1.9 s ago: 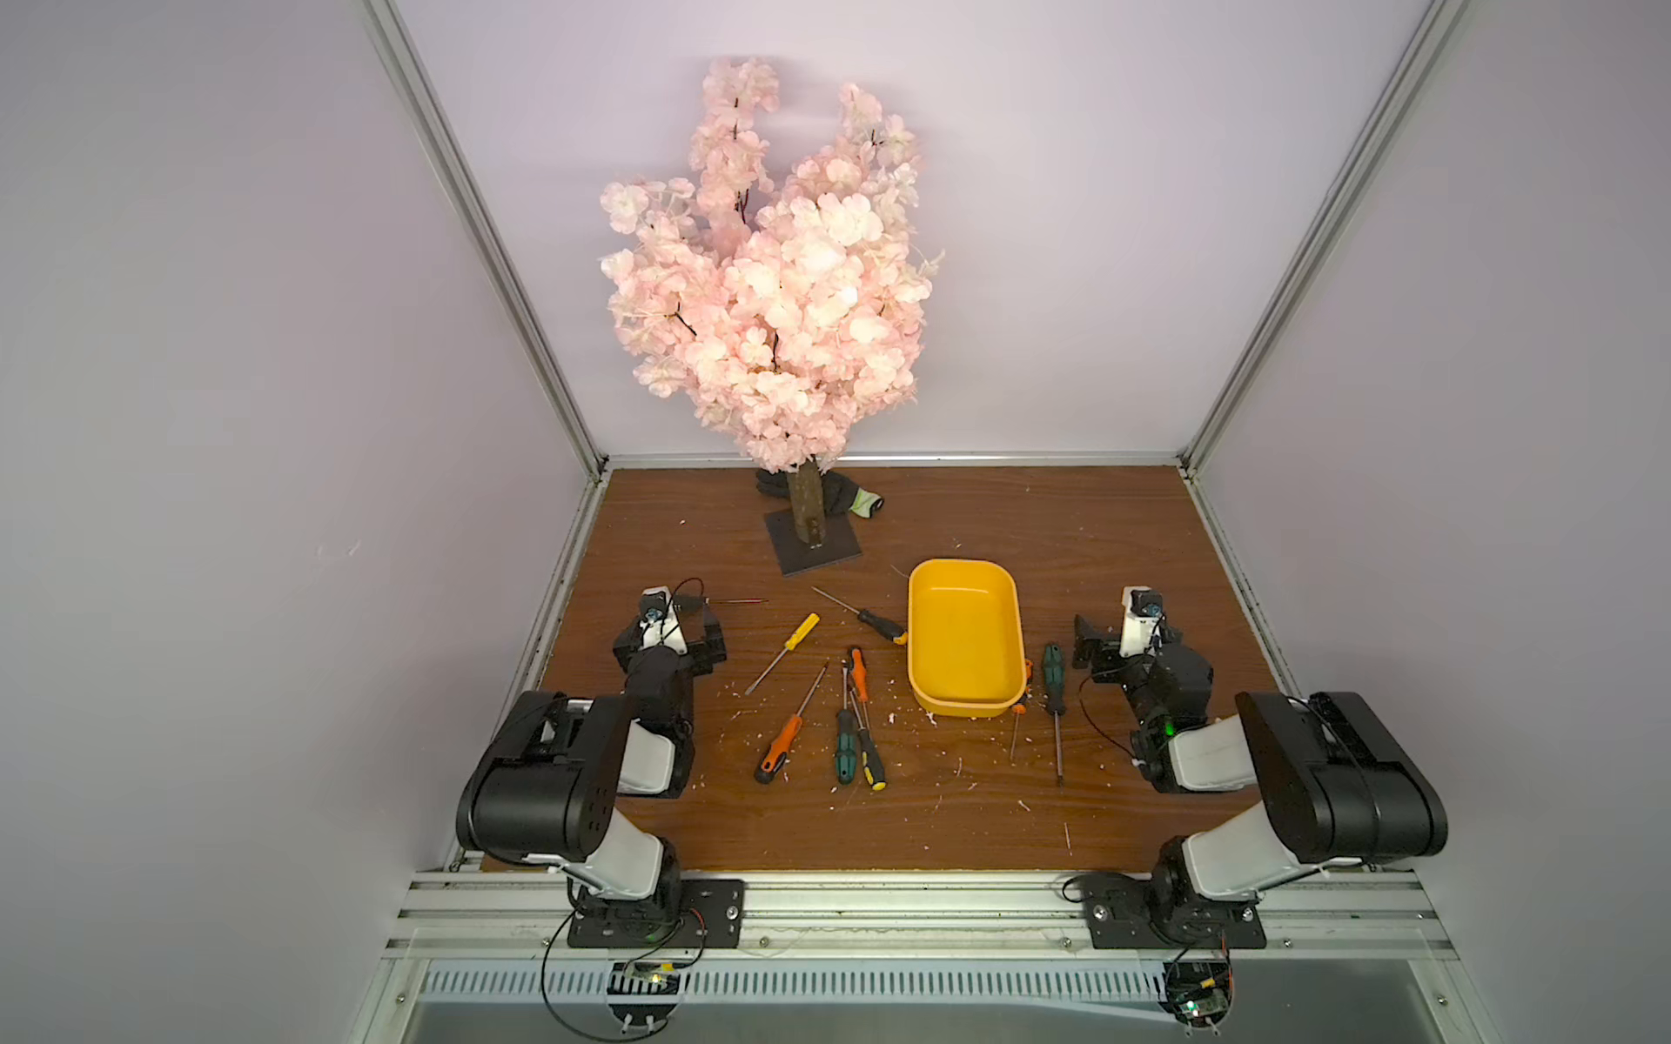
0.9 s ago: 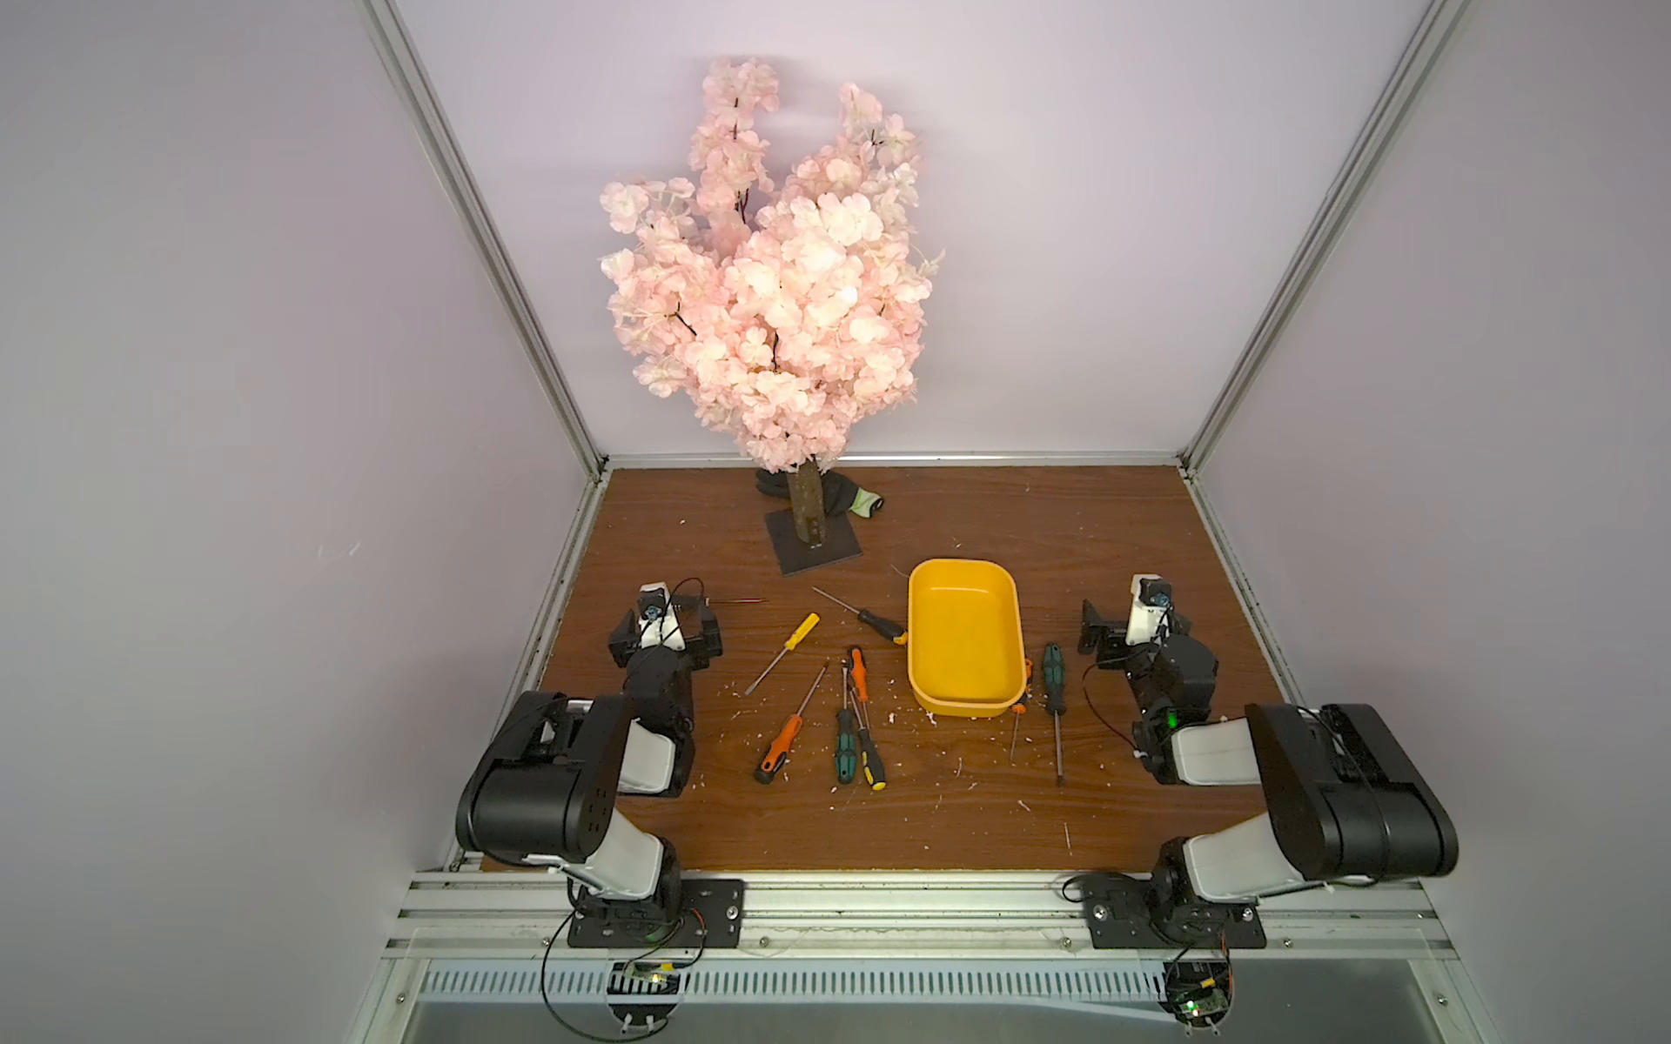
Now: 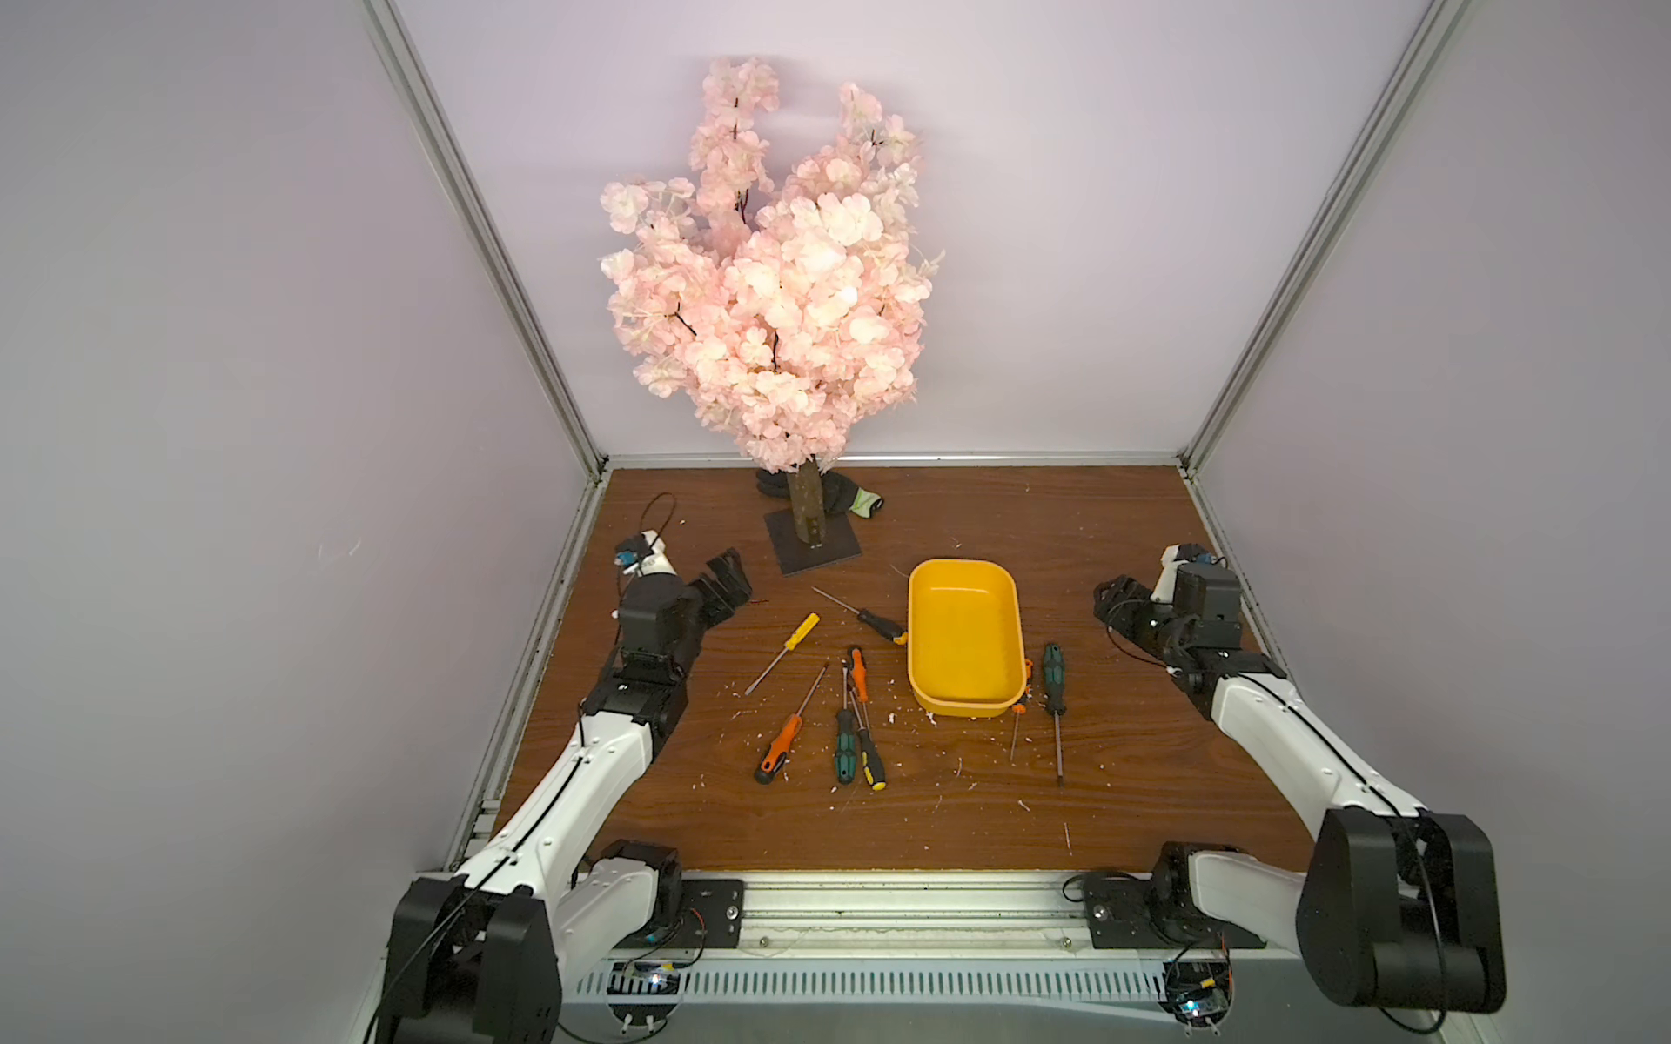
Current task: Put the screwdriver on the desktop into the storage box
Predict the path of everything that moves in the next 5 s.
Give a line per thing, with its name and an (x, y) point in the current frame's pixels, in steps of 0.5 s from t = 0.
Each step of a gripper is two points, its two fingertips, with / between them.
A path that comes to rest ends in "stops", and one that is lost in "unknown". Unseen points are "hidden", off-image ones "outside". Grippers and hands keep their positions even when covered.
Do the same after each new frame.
green-handled screwdriver: (1055, 705) (1055, 705) (1055, 705) (1055, 705) (1057, 705) (1060, 705) (1060, 705) (1065, 684) (1036, 661) (1004, 639) (970, 632)
robot's left gripper: (686, 583)/(737, 554) (806, 636)/(846, 629) (838, 638)/(865, 636) (878, 641)/(906, 642) (914, 648)/(932, 650) (918, 654)/(929, 655) (924, 644)/(933, 644) (921, 643)/(936, 643) (907, 630)/(934, 630) (865, 635)/(899, 635) (832, 646)/(867, 645)
robot's right gripper: (1095, 588)/(1128, 610) (1055, 649)/(1087, 663) (1045, 669)/(1076, 679) (1044, 676)/(1071, 685) (1046, 679)/(1068, 686) (1050, 680)/(1067, 686) (1048, 679)/(1066, 684) (1052, 658)/(1070, 663) (1048, 618)/(1066, 623) (989, 605)/(1006, 608) (955, 600)/(970, 605)

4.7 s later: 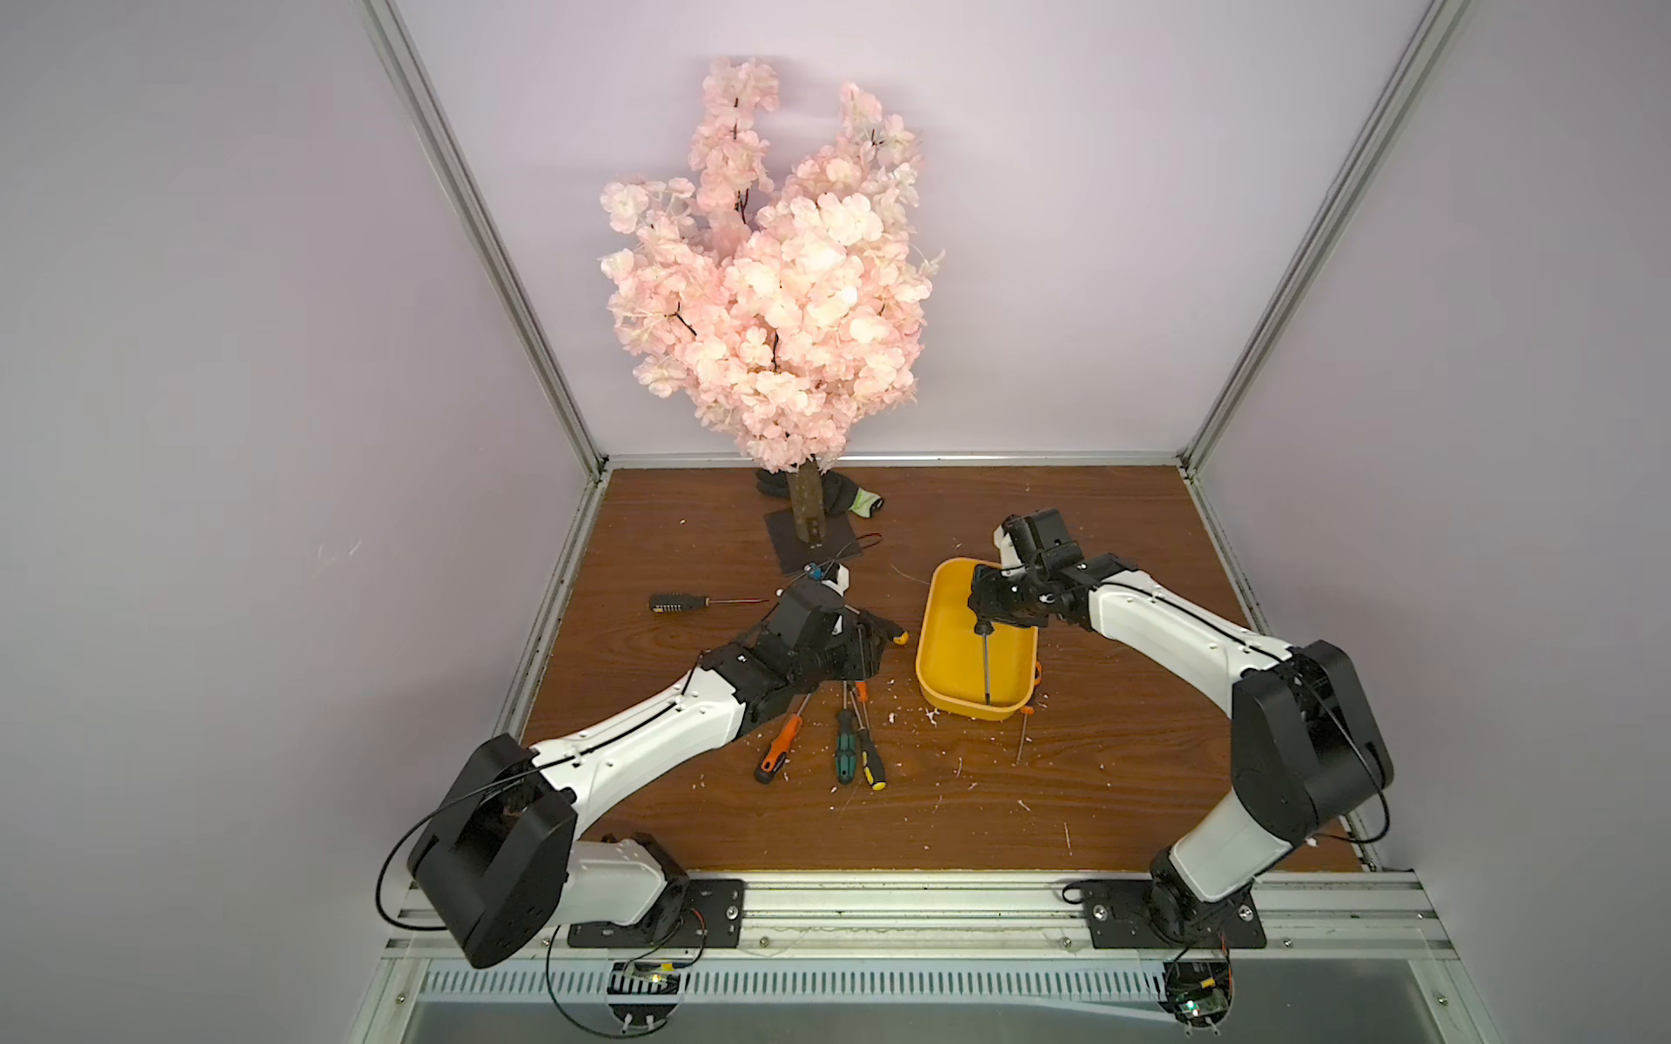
green-handled screwdriver: (984, 634) (960, 631) (943, 626) stops
robot's right gripper: (970, 600)/(986, 604) (948, 599)/(963, 604) (934, 596)/(953, 603) (947, 575)/(970, 582) (1011, 617)/(1036, 626) (1048, 670)/(1071, 679) (1034, 680)/(1057, 689) stops

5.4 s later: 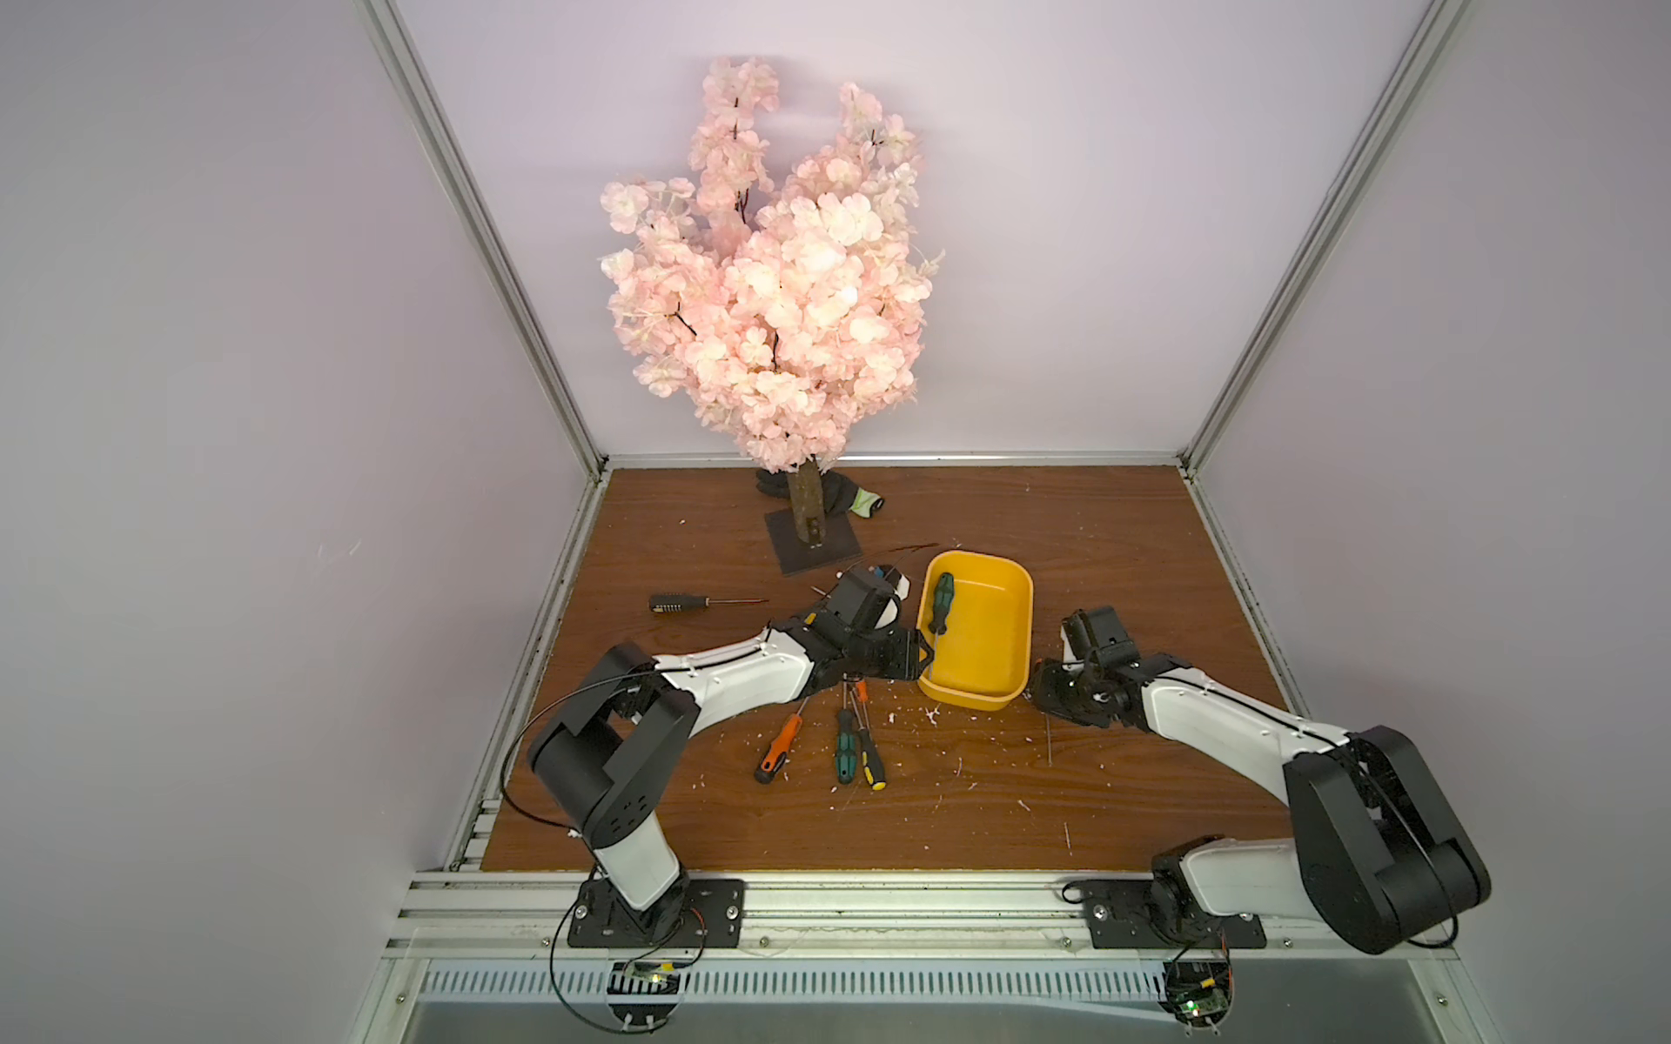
small black-and-orange screwdriver: (1050, 707) (1063, 707) (1063, 702) (1076, 673) (1041, 630) (992, 615) (973, 622) (966, 626) stops
robot's left gripper: (906, 654)/(933, 657) (924, 657)/(947, 660) (926, 653)/(953, 657) (875, 624)/(907, 625) (854, 625)/(888, 626) (830, 638)/(866, 637) (819, 641)/(855, 638) (818, 641)/(855, 638) (818, 641)/(855, 638) (817, 642)/(854, 639) (821, 655)/(858, 652)
robot's right gripper: (1037, 693)/(1052, 698) (1051, 692)/(1067, 698) (1057, 688)/(1069, 693) (1070, 659)/(1082, 663) (1037, 598)/(1049, 601) (977, 588)/(989, 590) (962, 609)/(974, 610) (954, 608)/(967, 609) (948, 603)/(966, 605) (954, 585)/(972, 587) (972, 605)/(991, 607)

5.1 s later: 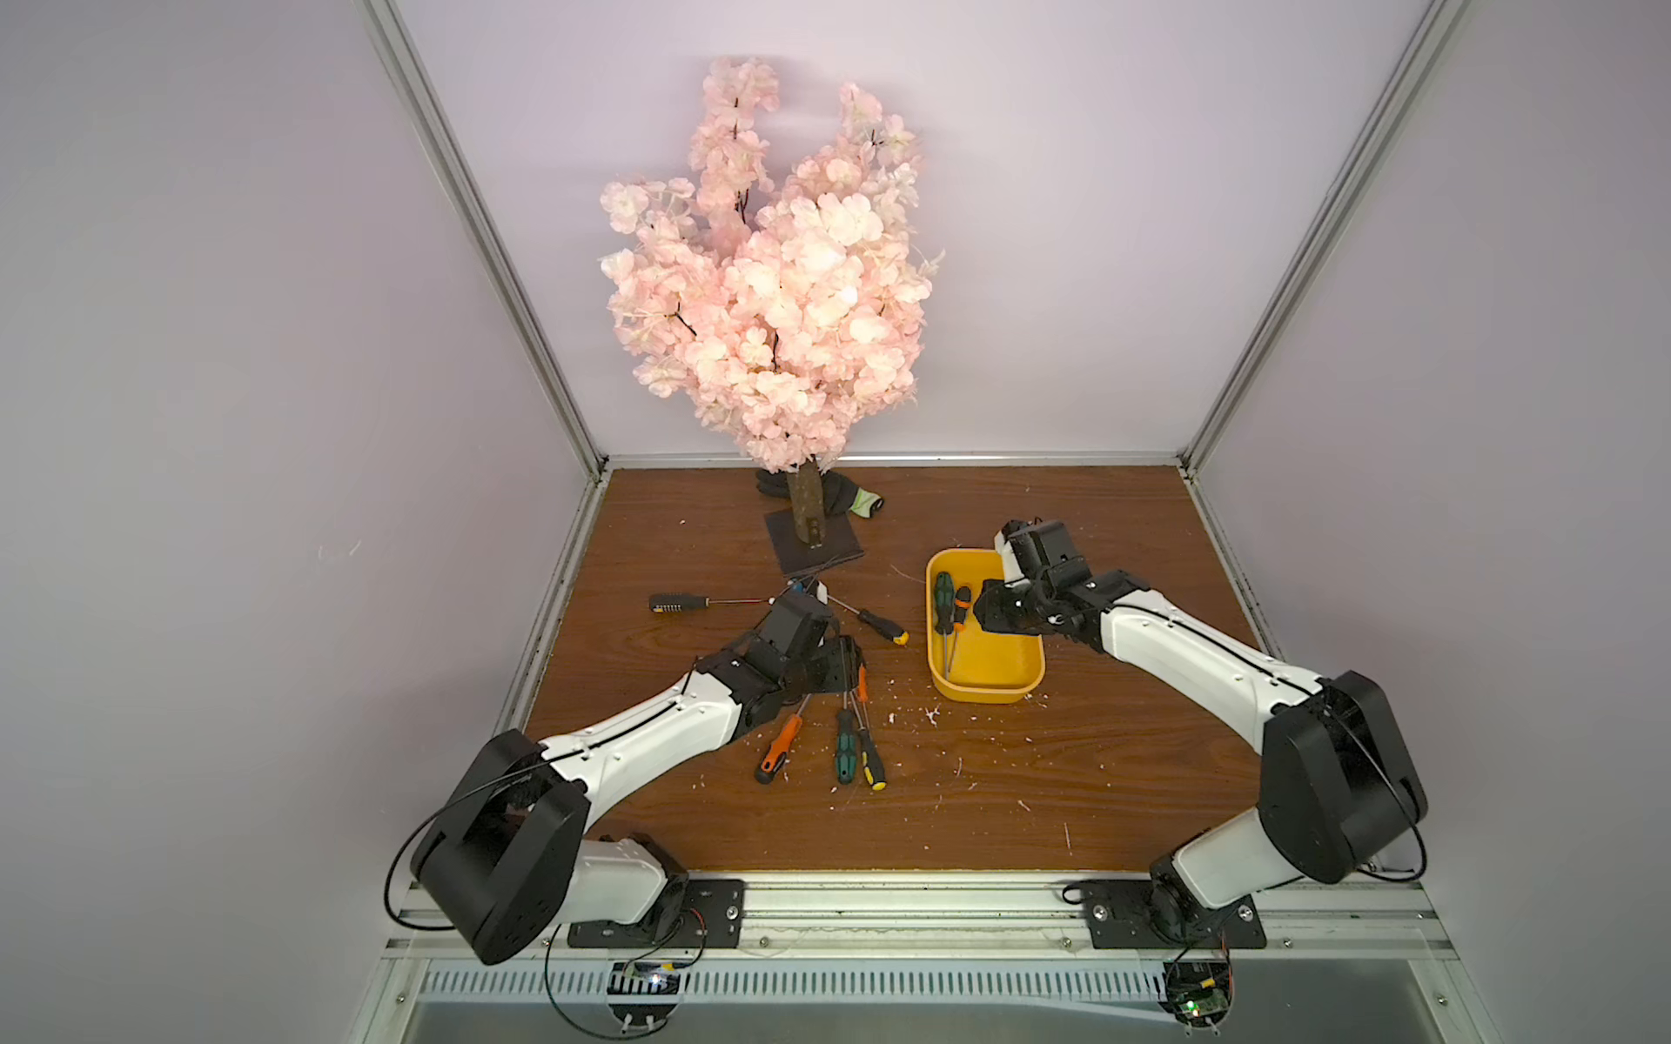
large orange-handled screwdriver: (789, 728) (789, 728) (789, 728) (789, 728) (795, 724) (818, 690) (866, 644) (910, 644) (928, 647) stops
robot's left gripper: (822, 657)/(859, 654) (815, 675)/(849, 671) (769, 730)/(804, 722) (764, 756)/(799, 748) (766, 757)/(794, 752) (796, 712)/(816, 711) (868, 654)/(885, 657) (898, 661)/(913, 664) (908, 668)/(922, 671) stops
robot's right gripper: (974, 607)/(993, 608) (984, 618)/(1003, 619) (982, 616)/(1001, 617) (980, 614)/(1000, 615) (980, 612)/(999, 613) (984, 609)/(1004, 610) (985, 601)/(1008, 590) (949, 648)/(965, 615) (941, 664)/(950, 625) (934, 661)/(940, 623) (936, 660)/(937, 645)

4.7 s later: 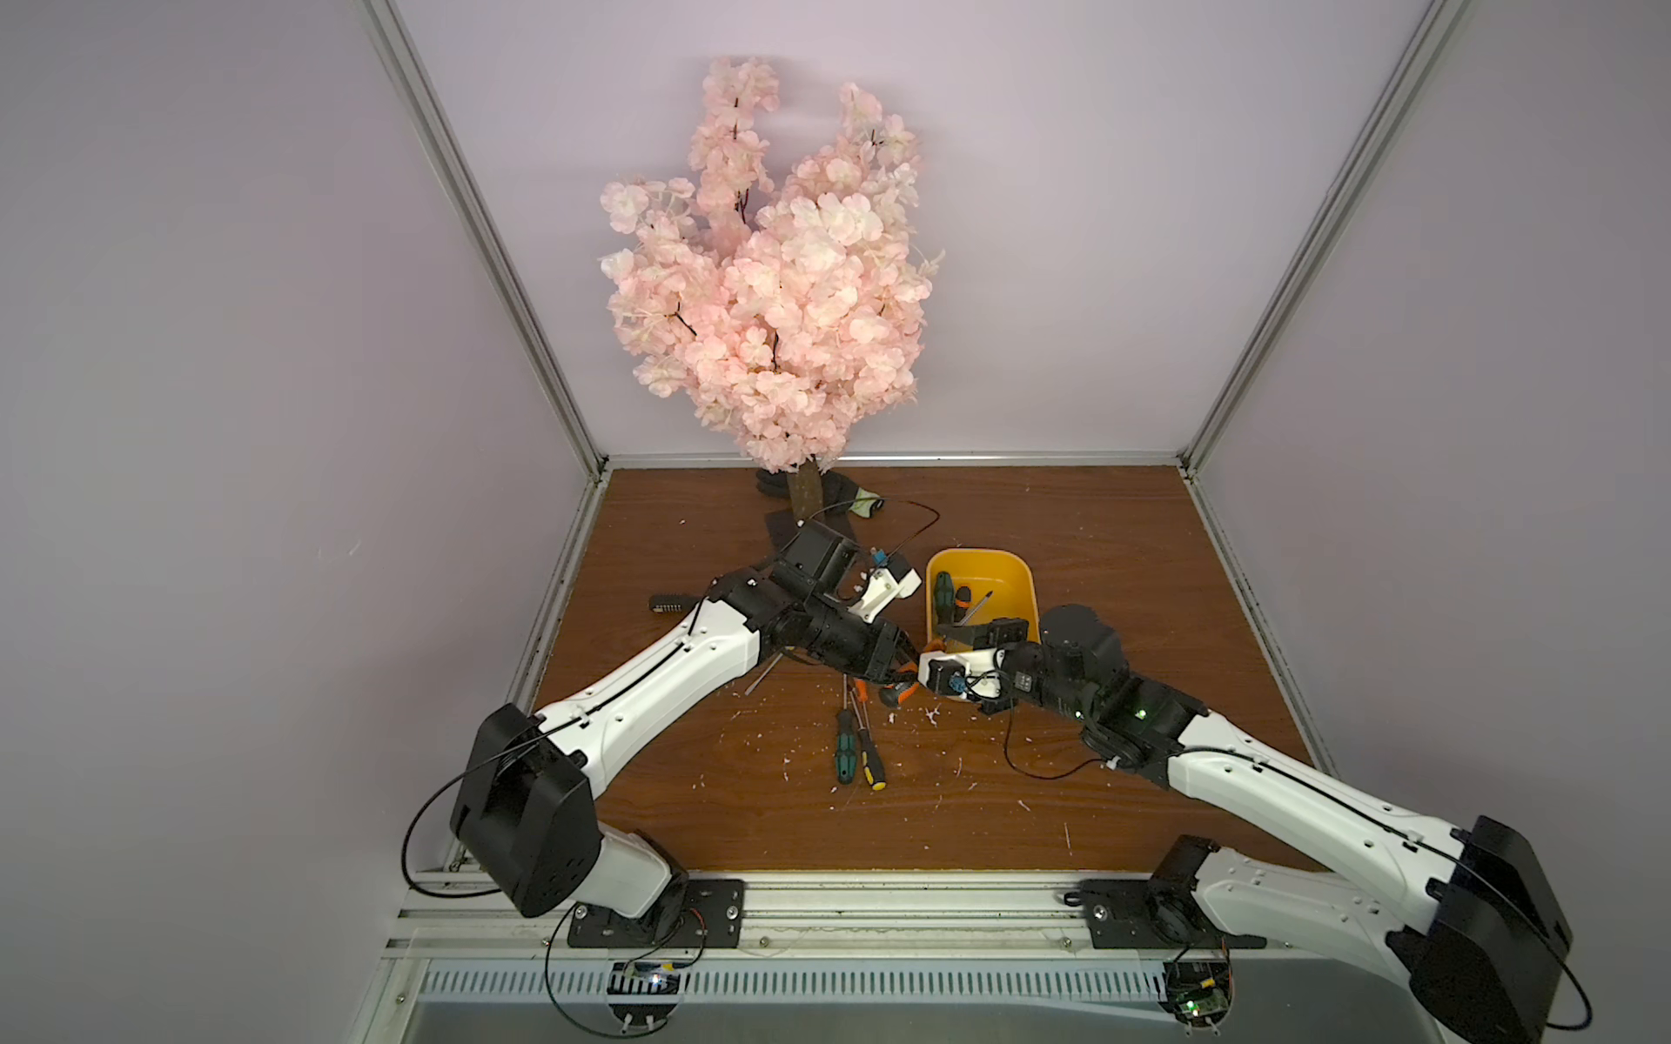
large orange-handled screwdriver: (932, 650) (940, 658) (944, 626) (964, 590) (988, 586) (998, 599) (986, 606) (979, 612) stops
robot's left gripper: (915, 673)/(928, 676) (912, 662)/(925, 665) (837, 596)/(867, 596) (819, 611)/(849, 608) (824, 631)/(855, 627) (823, 640)/(855, 635) (824, 646)/(855, 640) (824, 652)/(855, 646) (822, 661)/(853, 656) (824, 679)/(856, 676) (838, 734)/(870, 735)
robot's right gripper: (933, 655)/(937, 627) (937, 658)/(938, 642) (943, 639)/(948, 625) (957, 586)/(967, 579) (977, 596)/(988, 596) (987, 603)/(997, 606) (976, 608)/(985, 613) (969, 613)/(978, 618) (960, 609)/(979, 619) (963, 592)/(983, 599) (984, 592)/(1005, 594)

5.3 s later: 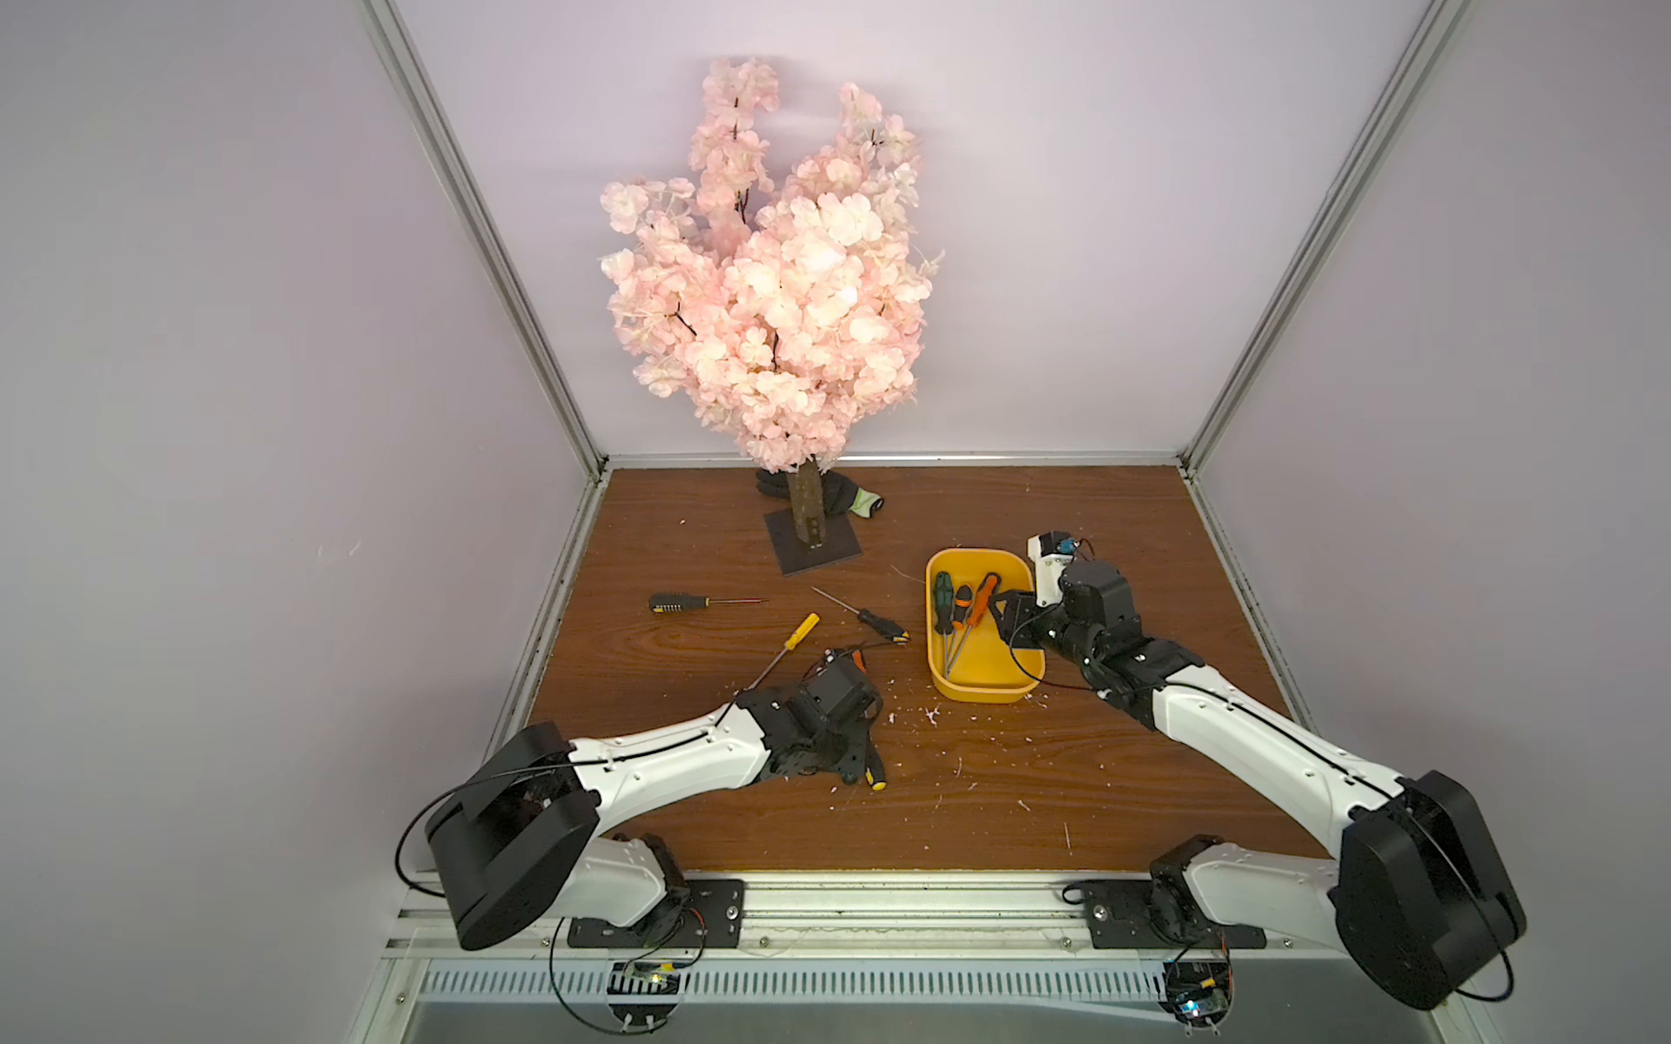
green-handled screwdriver: (846, 731) (846, 731) (846, 733) (851, 719) (865, 675) (898, 637) (923, 641) (943, 650) (945, 652) stops
robot's left gripper: (837, 745)/(867, 748) (836, 750)/(862, 752) (816, 759)/(844, 761) (818, 757)/(837, 758) (843, 705)/(861, 709) (888, 662)/(905, 667) (916, 666)/(931, 670) (928, 674)/(941, 678) (930, 677)/(943, 681) (929, 679)/(941, 683) (913, 664)/(938, 671)
robot's right gripper: (988, 599)/(1010, 600) (989, 600)/(1010, 600) (986, 601)/(1008, 602) (986, 600)/(1007, 601) (994, 588)/(1016, 582) (990, 602)/(1013, 582) (959, 644)/(976, 608) (949, 664)/(959, 622) (944, 656)/(953, 615) (945, 648)/(949, 630) (942, 654)/(946, 635)

